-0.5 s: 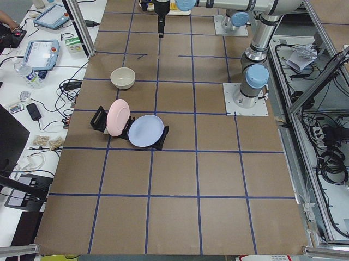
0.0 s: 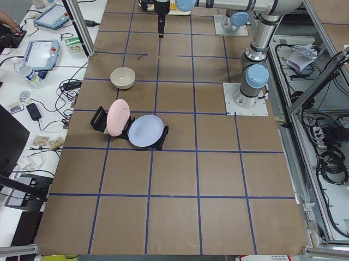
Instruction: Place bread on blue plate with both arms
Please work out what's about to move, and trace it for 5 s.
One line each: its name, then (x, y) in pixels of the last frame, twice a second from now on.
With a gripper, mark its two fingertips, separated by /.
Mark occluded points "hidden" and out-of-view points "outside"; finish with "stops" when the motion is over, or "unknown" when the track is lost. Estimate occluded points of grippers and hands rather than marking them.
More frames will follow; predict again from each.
blue plate: (146, 130) (146, 130) (146, 130) (146, 130) (146, 130) (146, 130) (146, 130) (148, 124) (152, 112) (156, 99) (157, 84)
robot's left gripper: (161, 39)/(162, 28) (161, 41)/(160, 30) (157, 63)/(152, 51) (160, 102)/(149, 90) (156, 133)/(145, 121) (159, 143)/(150, 135) (157, 145)/(152, 141) (155, 143)/(155, 143) (160, 135)/(160, 135) (166, 113)/(166, 113) (164, 76)/(164, 76)
robot's right gripper: outside outside outside outside outside (176, 3)/outside (176, 9)/(176, 4) (176, 10)/(176, 6) (176, 9)/(176, 8) stops

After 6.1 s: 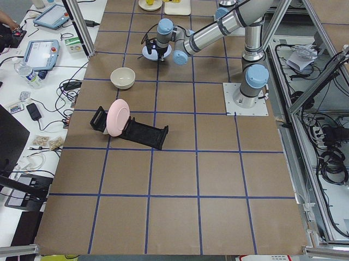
yellow ridged bread: hidden (167, 0) hidden (161, 44) (162, 49) (163, 52) stops
robot's left gripper: (159, 60)/(159, 60) (161, 63)/(161, 63) (156, 59)/(155, 49) (161, 47)/(159, 36) (166, 43)/(165, 33) (167, 43)/(166, 33) (166, 43)/(165, 33) (161, 41)/(160, 31) stops
robot's right gripper: (171, 3)/(171, 2) (166, 4)/(166, 4) (162, 21)/(163, 20) (161, 42)/(161, 41) (163, 54)/(163, 53) (160, 55)/(162, 49) (152, 38)/(154, 31) (153, 12)/(154, 5) (159, 4)/outside outside outside

